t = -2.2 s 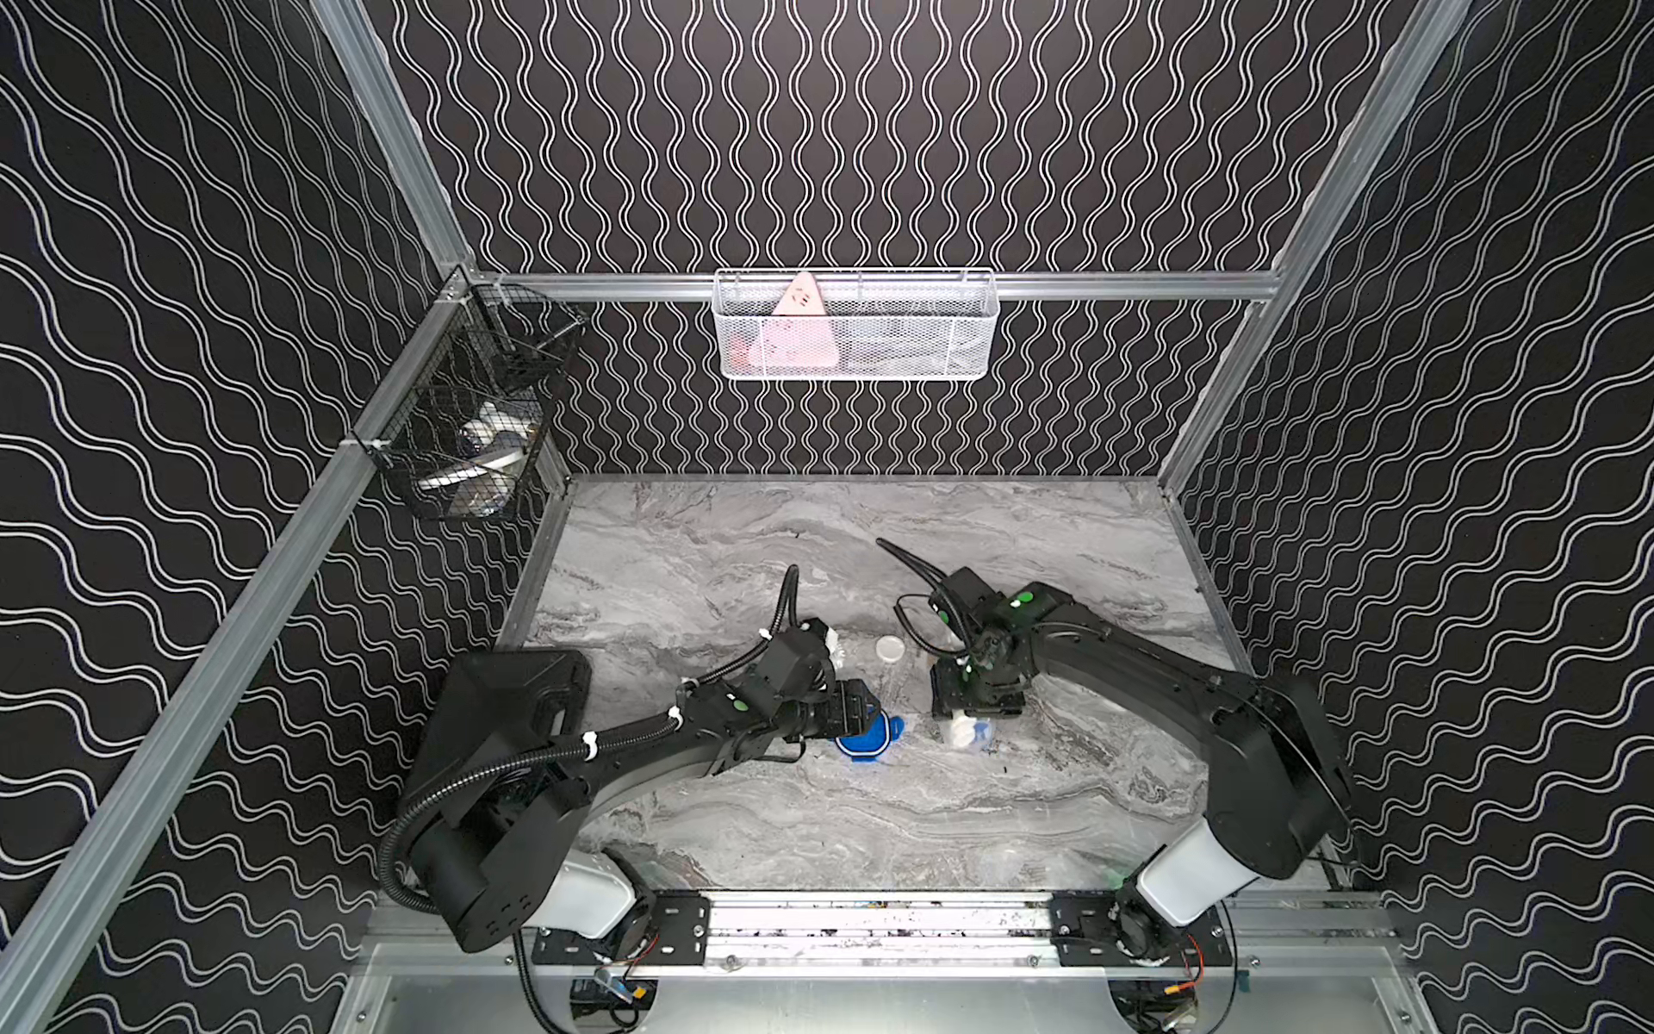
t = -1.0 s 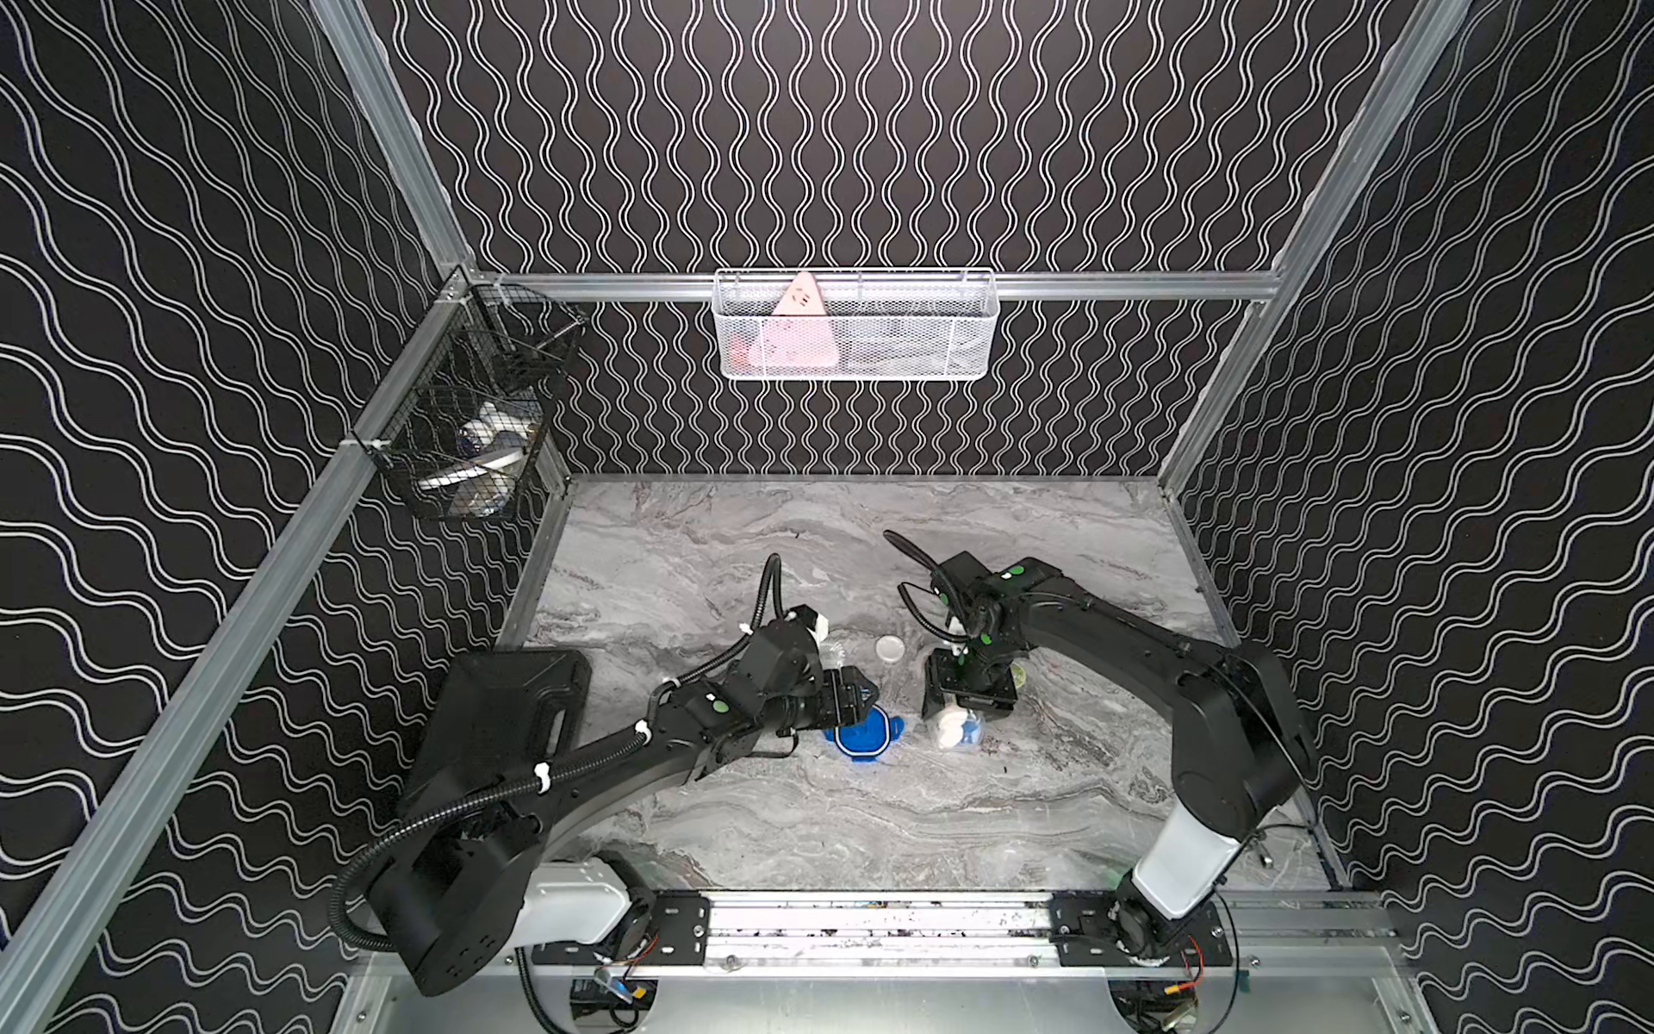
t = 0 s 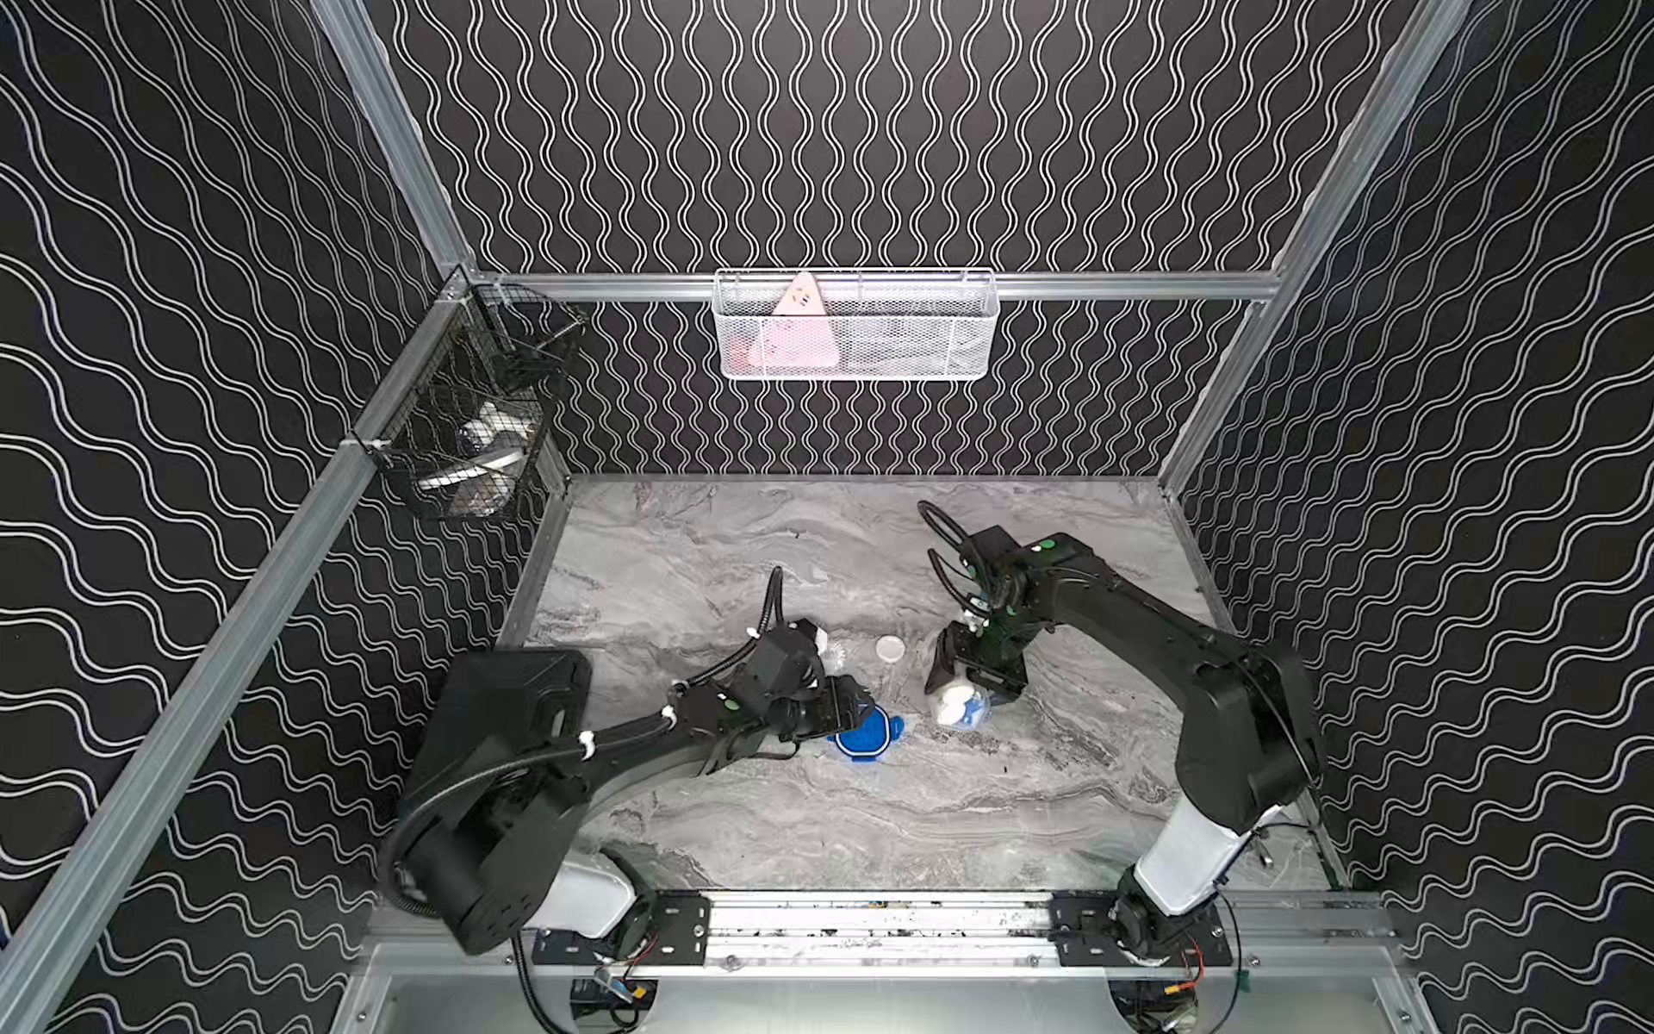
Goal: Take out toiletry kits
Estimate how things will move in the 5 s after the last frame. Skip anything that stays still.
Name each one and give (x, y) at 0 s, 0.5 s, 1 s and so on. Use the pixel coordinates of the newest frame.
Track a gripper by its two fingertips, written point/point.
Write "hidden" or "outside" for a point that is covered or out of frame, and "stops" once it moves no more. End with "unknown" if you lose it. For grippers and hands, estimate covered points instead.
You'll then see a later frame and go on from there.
blue lid: (866, 734) (863, 734) (855, 737) (820, 746) (799, 752) stops
clear plastic cup: (964, 695) (967, 706) (975, 718) (965, 720) (957, 723) (954, 727) (952, 731) (941, 754) (932, 779) stops
white bottle with orange cap: (954, 698) (956, 711) (965, 721) (953, 726) hidden hidden hidden hidden (905, 745) (898, 751) (894, 737)
blue toothbrush: (974, 706) (977, 719) (986, 726) (975, 729) hidden hidden hidden hidden (941, 783) stops
robot's left gripper: (838, 715)/(875, 705) (890, 715)/(921, 704) (905, 700)/(935, 689) (807, 709)/(845, 694) stops
robot's right gripper: (929, 691)/(967, 706) (935, 704)/(973, 721) (940, 715)/(982, 725) (931, 730)/(974, 733) (922, 750)/(981, 741) (922, 766)/(987, 750) (933, 760)/(972, 750) (927, 743)/(962, 739) (919, 757)/(979, 758) (922, 814)/(989, 806) (907, 809)/(955, 799)

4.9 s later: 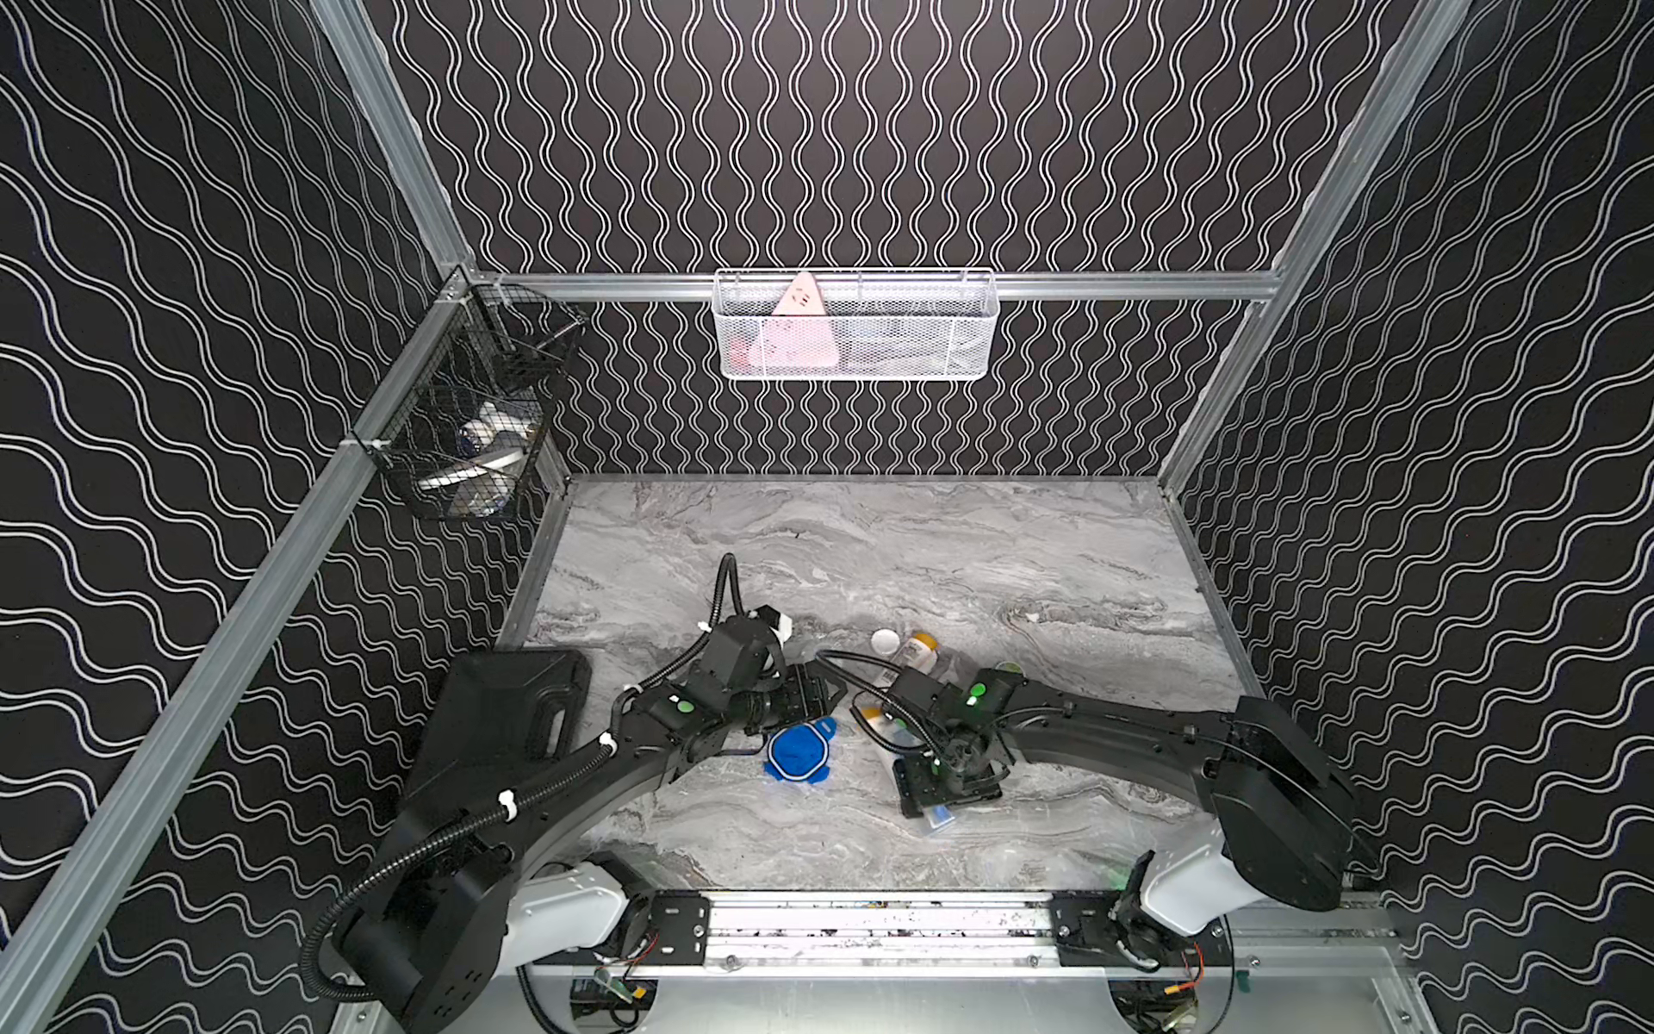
clear plastic cup: (936, 788) (933, 781) (941, 775) (974, 737) (991, 730) (1002, 727) (1013, 724) (1011, 732) stops
white bottle with orange cap: (894, 737) hidden hidden (868, 690) (845, 705) stops
blue toothbrush: (936, 794) (933, 781) hidden (930, 716) (881, 672) stops
robot's left gripper: (807, 700)/(846, 688) (806, 699)/(845, 687) (801, 699)/(842, 687) (796, 681)/(839, 669) (793, 685)/(836, 674) (791, 686)/(835, 675) (786, 677)/(831, 668) (779, 687)/(825, 677) (777, 689)/(823, 679) (777, 688)/(824, 679) (779, 675)/(826, 667)
robot's right gripper: (910, 814)/(961, 803) (904, 798)/(962, 784) (910, 791)/(959, 776) (926, 745)/(979, 736) (947, 761)/(1003, 753) (971, 790)/(1028, 784) (985, 715)/(1039, 721) (980, 729)/(1033, 742) (963, 754)/(1028, 766) (964, 732)/(1034, 743) (969, 700)/(1041, 707)

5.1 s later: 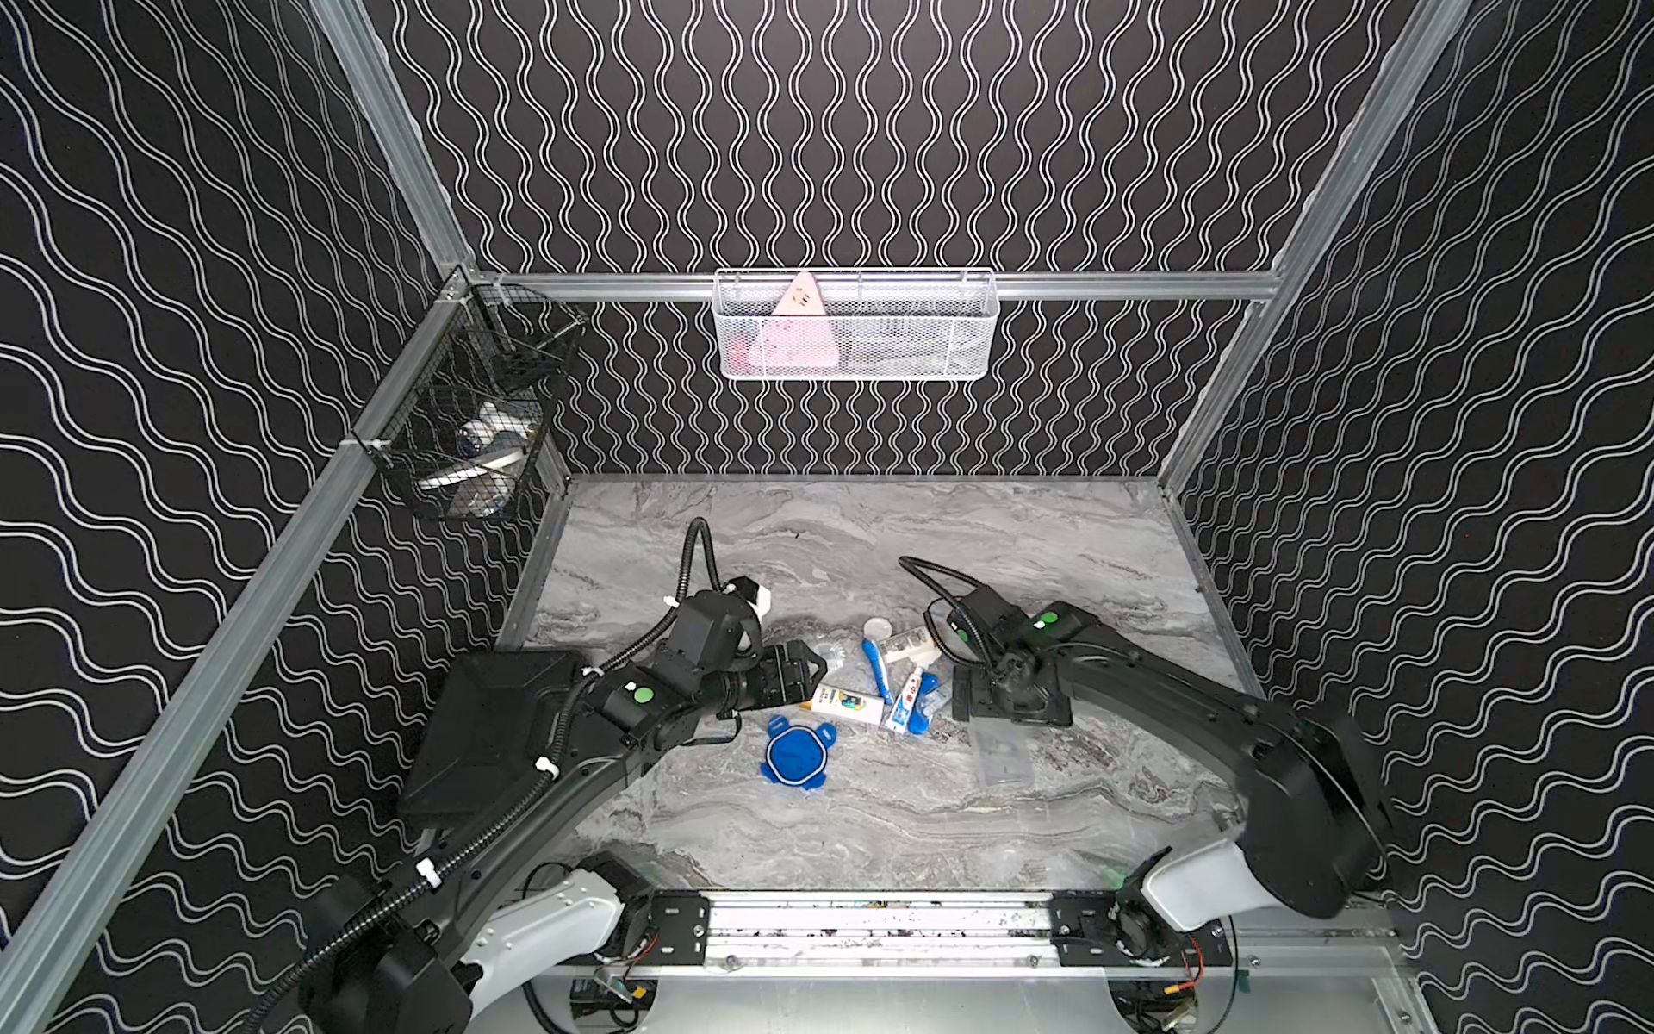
clear plastic cup: (1005, 742) (1003, 733) (1021, 730) (1048, 716) (1032, 694) (1031, 680) (1059, 675) (1057, 676) (1043, 683) stops
robot's right gripper: (967, 708)/(1037, 712) (958, 713)/(1027, 713) (981, 719)/(1030, 722) (1028, 684)/(1075, 697) (1028, 678)/(1071, 690) (999, 650)/(1041, 662) (1041, 648)/(1082, 664) (1054, 632)/(1101, 650) (1022, 616)/(1067, 635) (1022, 645)/(1072, 676) (1012, 660)/(1076, 691)

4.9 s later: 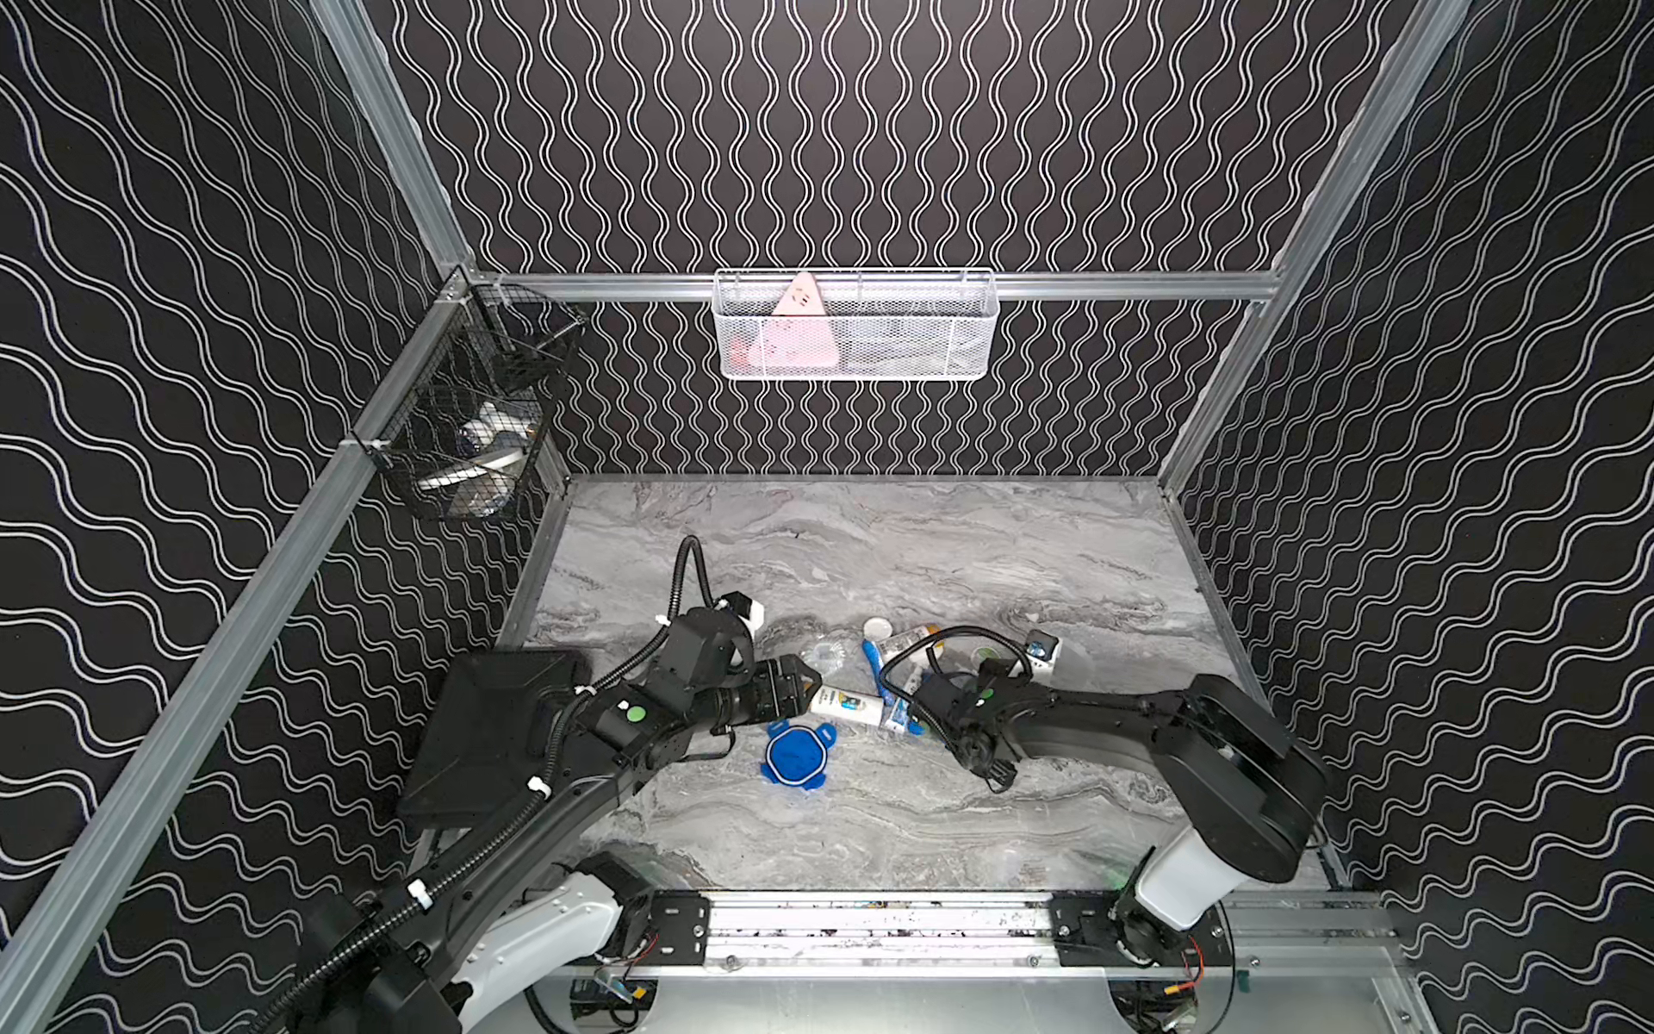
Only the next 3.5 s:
robot's left gripper: (773, 689)/(820, 680) (771, 688)/(821, 679) (758, 643)/(818, 635) (666, 608)/(736, 603) (596, 645)/(660, 628) (651, 624)/(713, 624) stops
robot's right gripper: (1019, 664)/(1083, 696) (1011, 658)/(1077, 692) (1062, 620)/(1131, 664) (1136, 533)/(1180, 587) (1164, 665)/(1221, 715) (1089, 610)/(1148, 634) (1077, 610)/(1137, 629) (1076, 608)/(1137, 627)

